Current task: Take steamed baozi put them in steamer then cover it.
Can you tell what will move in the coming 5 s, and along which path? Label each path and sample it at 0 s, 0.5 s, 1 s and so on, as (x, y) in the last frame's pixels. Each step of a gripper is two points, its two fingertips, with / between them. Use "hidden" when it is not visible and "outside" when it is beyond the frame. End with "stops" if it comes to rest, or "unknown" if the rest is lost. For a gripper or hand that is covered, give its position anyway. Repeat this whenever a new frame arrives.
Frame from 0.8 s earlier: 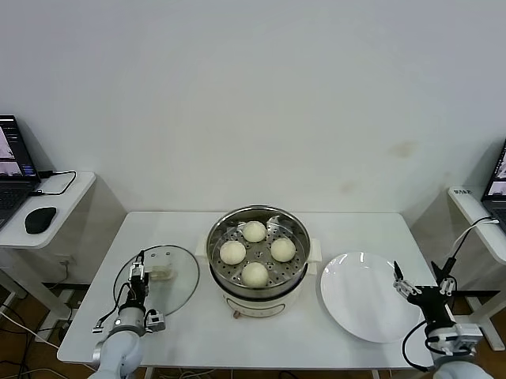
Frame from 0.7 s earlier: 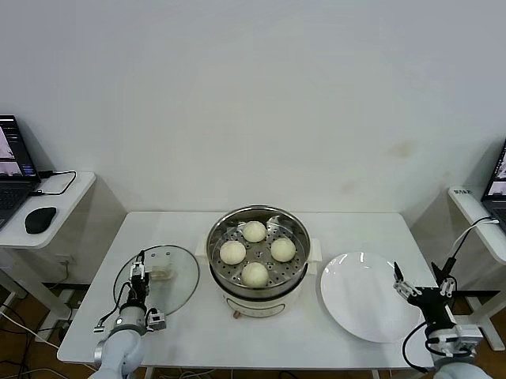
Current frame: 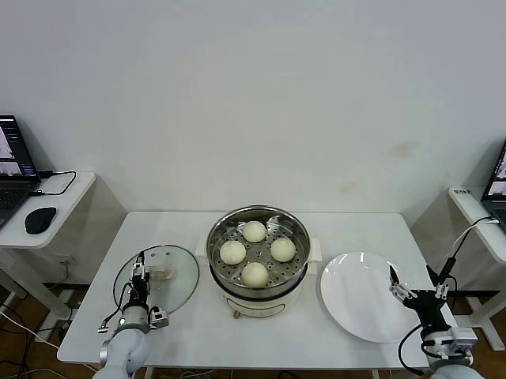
glass lid with cream handle: (157, 281) (156, 281) (146, 283) (143, 274) (141, 260) (168, 238) (232, 234) (265, 233) (262, 240) (259, 245) (259, 246)
robot's left gripper: (145, 251)/(150, 268) (147, 258)/(149, 264) (142, 260)/(143, 262) (138, 250)/(139, 251) (128, 230)/(128, 232) (159, 209)/(160, 211) (227, 202)/(227, 204) (260, 202)/(261, 204) (259, 209)/(259, 211) (254, 214)/(255, 216) (255, 215)/(256, 218)
robot's right gripper: (431, 269)/(397, 267) (429, 274)/(394, 273) (422, 276)/(388, 277) (411, 272)/(378, 274) (400, 269)/(369, 272) (395, 270)/(364, 272) (396, 277)/(365, 278) (396, 279)/(364, 280) (394, 279)/(362, 280) stops

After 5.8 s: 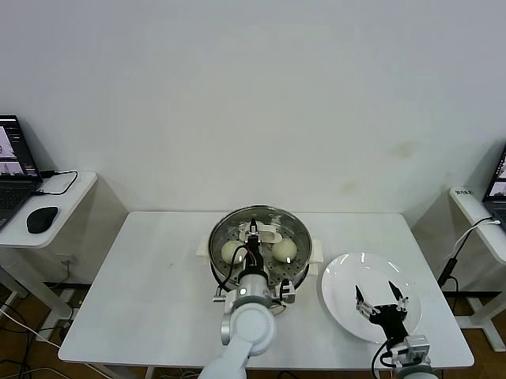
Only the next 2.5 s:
robot's left gripper: (260, 220)/(260, 222) (263, 219)/(263, 226) (263, 211)/(266, 232) (251, 213)/(260, 238) (181, 216)/(211, 236) (131, 261)/(166, 272)
robot's right gripper: (393, 284)/(361, 286) (394, 283)/(362, 285) (394, 283)/(362, 286) (392, 284)/(361, 286) (381, 277)/(350, 278) (376, 280)/(345, 280)

